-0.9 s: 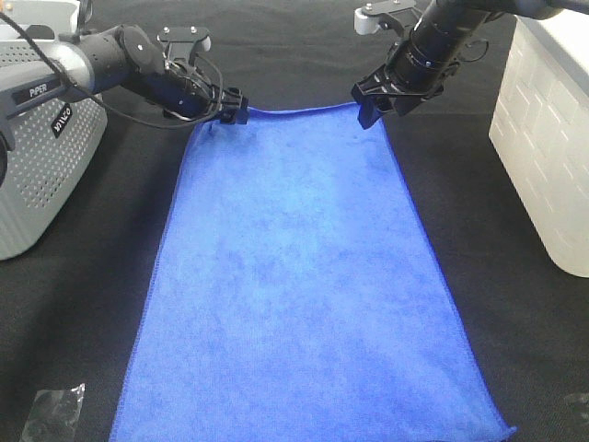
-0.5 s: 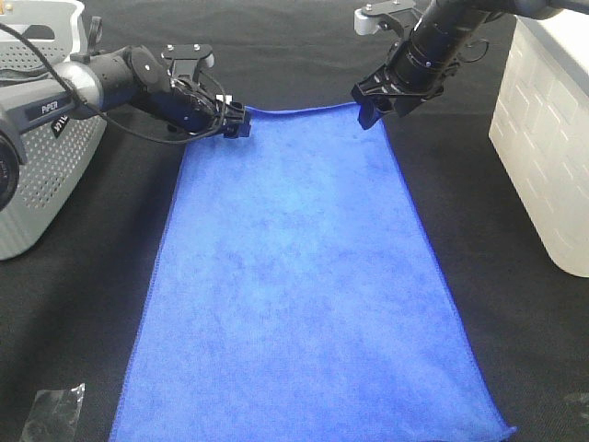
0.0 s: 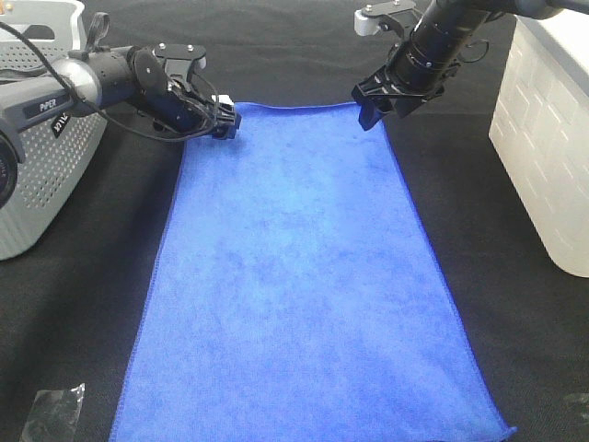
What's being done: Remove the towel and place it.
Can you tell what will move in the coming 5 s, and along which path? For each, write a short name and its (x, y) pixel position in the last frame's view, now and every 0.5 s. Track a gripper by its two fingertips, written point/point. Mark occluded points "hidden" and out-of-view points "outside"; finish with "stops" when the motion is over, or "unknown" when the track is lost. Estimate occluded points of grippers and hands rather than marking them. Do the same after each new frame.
left gripper: (228, 135)/(184, 134) (226, 91)/(178, 91) (179, 48)/(121, 41) outside outside outside outside outside outside outside outside
right gripper: (365, 130)/(401, 117) (370, 93)/(411, 84) outside outside outside outside outside outside outside outside outside

